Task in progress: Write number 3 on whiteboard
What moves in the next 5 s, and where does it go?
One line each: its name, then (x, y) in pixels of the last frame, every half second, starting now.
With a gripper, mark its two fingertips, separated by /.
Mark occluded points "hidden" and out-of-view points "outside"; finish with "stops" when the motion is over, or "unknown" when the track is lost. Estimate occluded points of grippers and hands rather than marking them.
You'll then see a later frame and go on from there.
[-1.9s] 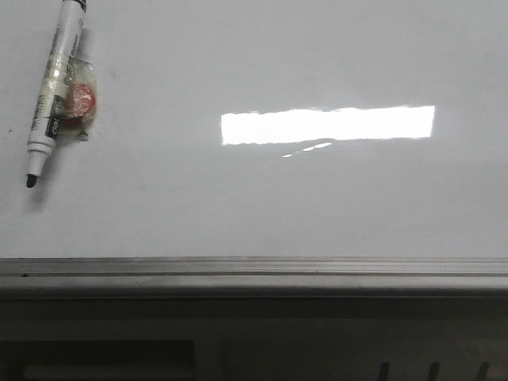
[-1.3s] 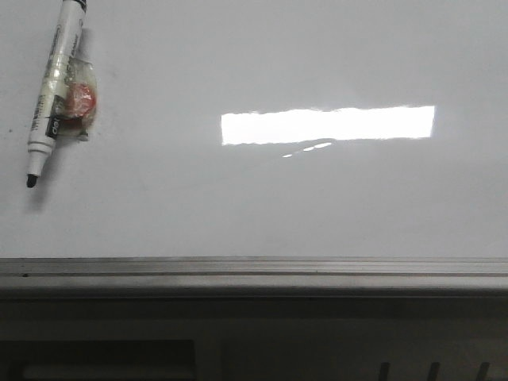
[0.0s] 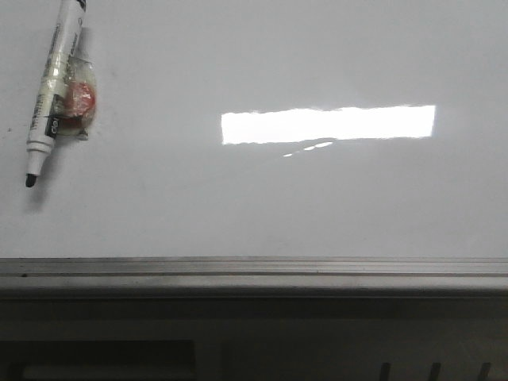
white marker with taped red magnet: (62, 90) (62, 90) (62, 90) (65, 91) (71, 91) (77, 92) (96, 82) (142, 86) (154, 117) (156, 131) (224, 33)
left gripper: outside outside outside outside outside (83, 151)/(70, 143) (90, 151)/(77, 139) (113, 165)/(97, 127) (115, 185)/(102, 140) (115, 196)/(102, 149) (85, 144)/(57, 66)
right gripper: outside outside outside outside outside outside outside (291, 133)/(310, 123) (152, 76)/(212, 77) (172, 72)/(208, 75) outside

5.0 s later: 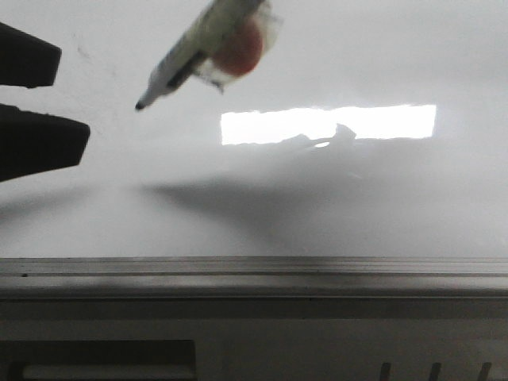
white marker with taped red magnet: (224, 33) (221, 24) (219, 14) (241, 52) (261, 92) (193, 122) (194, 116) (154, 101) (141, 95) (94, 114) (73, 132)
left gripper: (85, 144)/(57, 67) (68, 113)/(35, 44) (50, 81)/(14, 21) (47, 75)/(9, 16) (46, 77)/(9, 18) (45, 81)/(9, 22) (96, 152)/(64, 74) (140, 168)/(105, 122) (152, 167)/(115, 131) (117, 165)/(62, 109) (104, 154)/(27, 87)
right gripper: outside outside outside (248, 10)/(279, 8) (255, 39)/(291, 37) (175, 73)/(215, 72) (176, 54)/(221, 54) (128, 38)/(178, 41) (110, 28)/(165, 33) outside outside

